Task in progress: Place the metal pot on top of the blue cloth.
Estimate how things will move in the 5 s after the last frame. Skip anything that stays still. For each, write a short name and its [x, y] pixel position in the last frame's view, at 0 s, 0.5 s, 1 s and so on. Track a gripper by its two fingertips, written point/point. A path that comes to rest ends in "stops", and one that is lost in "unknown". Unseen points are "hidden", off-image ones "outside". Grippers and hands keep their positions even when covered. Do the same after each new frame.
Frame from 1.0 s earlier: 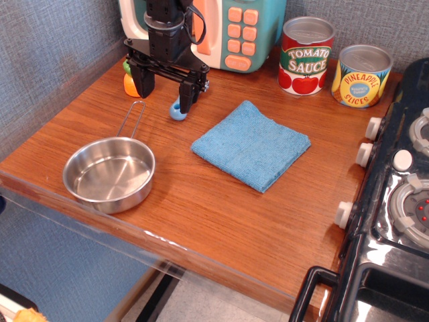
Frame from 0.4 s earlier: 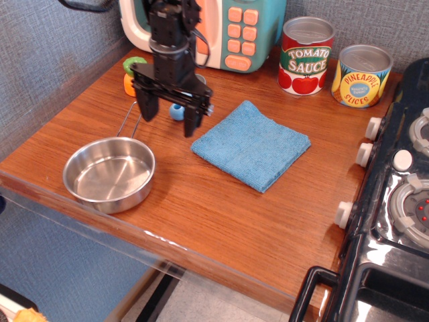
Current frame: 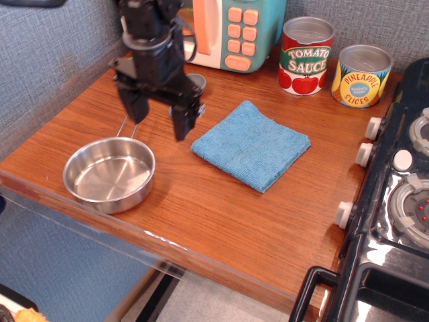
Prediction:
metal pot: [110, 173] [110, 173] [113, 173] [120, 169] [125, 156] [201, 140] [239, 132] [244, 133] [247, 137] stops
black robot gripper: [137, 122]/[180, 140] [118, 174]/[158, 195] [132, 191]/[159, 208] [148, 191]/[159, 200] [158, 168]/[170, 176] [235, 156]/[246, 163] [271, 152]/[283, 159] [273, 153]/[285, 161] [274, 154]/[287, 162] [240, 145]/[271, 156] [206, 136]/[255, 151]

